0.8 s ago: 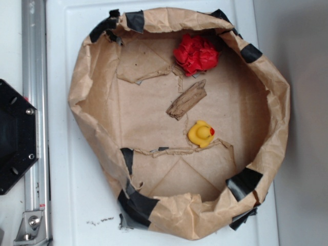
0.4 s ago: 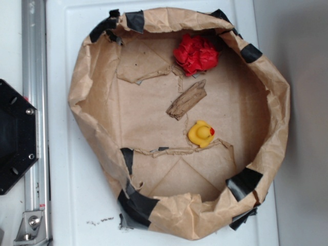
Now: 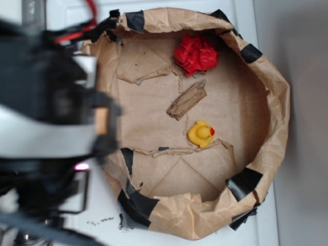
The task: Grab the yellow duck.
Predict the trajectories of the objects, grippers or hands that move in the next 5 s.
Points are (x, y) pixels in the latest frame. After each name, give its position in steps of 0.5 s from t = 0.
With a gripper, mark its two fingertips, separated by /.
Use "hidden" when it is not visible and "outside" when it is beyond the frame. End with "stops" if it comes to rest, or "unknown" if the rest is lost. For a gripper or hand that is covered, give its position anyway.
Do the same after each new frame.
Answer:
yellow rubber duck: (201, 134) (201, 134) (201, 134) (201, 134) (202, 133) (203, 131) (204, 130) (206, 128) hidden hidden hidden
red crumpled paper: (196, 54) hidden hidden hidden hidden hidden hidden hidden (184, 58) (188, 60) hidden
brown wood piece: (187, 100) hidden (187, 100) (187, 100) (187, 100) (187, 100) (187, 100) (187, 99) hidden hidden (147, 105)
black robot gripper: (64, 123)/(102, 122) (158, 104)/(199, 104) (182, 100)/(220, 101) (184, 100)/(220, 101) (184, 102)/(219, 104) (184, 104)/(217, 107) (191, 103)/(220, 107) (197, 102)/(230, 107) (178, 115)/(213, 123) (172, 125)/(207, 133) (196, 117)/(230, 126)

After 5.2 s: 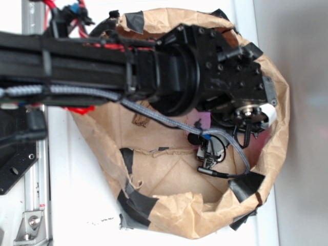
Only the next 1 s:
black robot gripper: (208, 113)/(241, 122) (216, 126)/(246, 131) (208, 128)/(240, 133)

